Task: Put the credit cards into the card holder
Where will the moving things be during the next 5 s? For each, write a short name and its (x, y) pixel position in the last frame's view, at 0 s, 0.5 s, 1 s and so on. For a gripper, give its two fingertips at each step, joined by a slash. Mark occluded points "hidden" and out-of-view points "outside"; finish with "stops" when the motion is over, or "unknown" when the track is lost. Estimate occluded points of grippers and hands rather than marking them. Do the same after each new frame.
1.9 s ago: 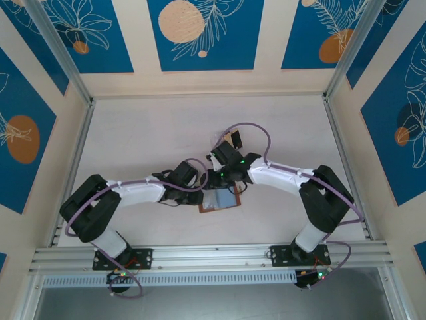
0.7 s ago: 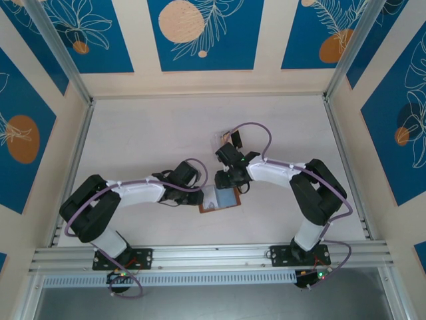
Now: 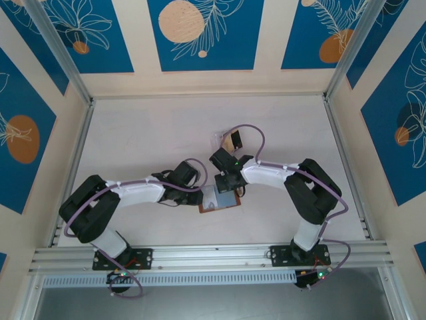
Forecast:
robot's left gripper: (196, 199)/(200, 200) (196, 199)/(200, 200) (196, 199)/(200, 200) (196, 199)/(199, 200) (186, 203)/(193, 203) (187, 201)/(197, 201) (191, 199)/(200, 200) stops
robot's right gripper: (226, 185)/(226, 185) (228, 185)/(229, 185) (217, 183)/(217, 183) (206, 187)/(212, 187) (200, 188)/(210, 189) (198, 185)/(211, 187) (224, 145)/(234, 146) (233, 137)/(243, 137) (237, 139)/(244, 138) (240, 138)/(243, 138) (242, 137)/(244, 137)

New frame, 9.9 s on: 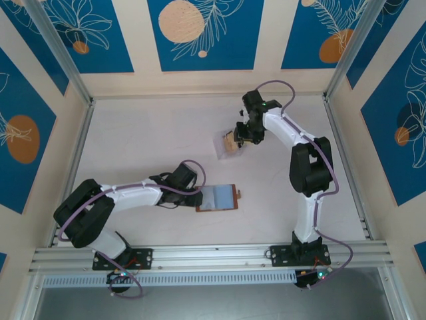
clear plastic card stand: (230, 144) (230, 144) (229, 144) (223, 147) (211, 156) (211, 159) (215, 158) stops
gold credit card: (231, 142) (231, 142) (230, 141) (225, 145) (214, 154) (214, 155) (219, 154) (222, 153) (225, 152) stops
robot's left gripper: (191, 200)/(199, 200) (191, 200)/(200, 200) (188, 195)/(198, 196) (187, 173)/(197, 173) (199, 159)/(206, 158) (215, 152)/(215, 152) (220, 150)/(220, 150) (222, 151)/(223, 151) (226, 150)/(226, 150) (227, 155)/(227, 155) (228, 155)/(228, 155)
robot's right gripper: (238, 141)/(245, 141) (239, 133)/(245, 133) (239, 136)/(245, 135) (236, 141)/(238, 140) (222, 151)/(223, 151) (224, 151)/(224, 151) (227, 150)/(227, 150) (227, 150)/(230, 151) (230, 151)/(232, 152) (234, 150)/(236, 151) (231, 153)/(233, 154)

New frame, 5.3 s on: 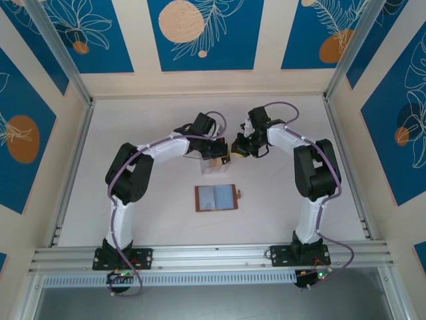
gold credit card: (227, 153) (227, 153) (226, 153) (226, 153) (226, 153) (226, 153) (227, 153) (228, 152) (231, 150) (234, 150) (235, 151)
robot's left gripper: (228, 155)/(228, 155) (227, 155)/(227, 155) (227, 155)/(227, 155) (228, 155)/(228, 155) (226, 154)/(226, 154) (225, 154)/(225, 154) (225, 154)/(225, 154) (228, 152)/(228, 152) (232, 151)/(232, 151) (234, 152)/(234, 152) (237, 152)/(237, 152)
robot's right gripper: (231, 153)/(233, 153) (231, 153)/(233, 153) (230, 154)/(232, 154) (229, 155)/(231, 156) (229, 155)/(231, 156) (229, 155)/(231, 156) (229, 155)/(232, 156) (231, 153)/(236, 156) (235, 152)/(240, 155) (238, 152)/(241, 154) (239, 150)/(243, 151)

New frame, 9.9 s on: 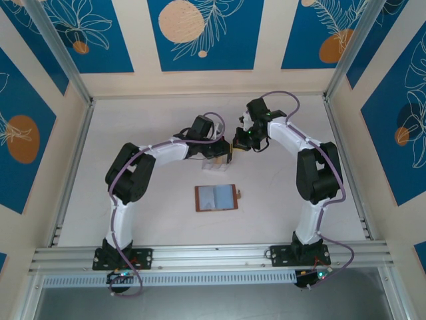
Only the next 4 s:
gold credit card: (232, 151) (232, 150) (231, 147) (231, 144) (228, 148) (218, 181) (218, 184) stops
robot's left gripper: (231, 152)/(231, 152) (231, 152)/(231, 152) (228, 152)/(229, 151) (222, 144)/(224, 142) (209, 149)/(214, 148) (194, 190)/(204, 191) (192, 196)/(203, 199) stops
robot's right gripper: (234, 148)/(234, 148) (235, 147)/(235, 147) (235, 143)/(235, 143) (235, 141)/(236, 141) (232, 139)/(233, 139) (222, 176)/(222, 176) (222, 181)/(222, 181) (221, 180)/(221, 180) (223, 183)/(224, 183)

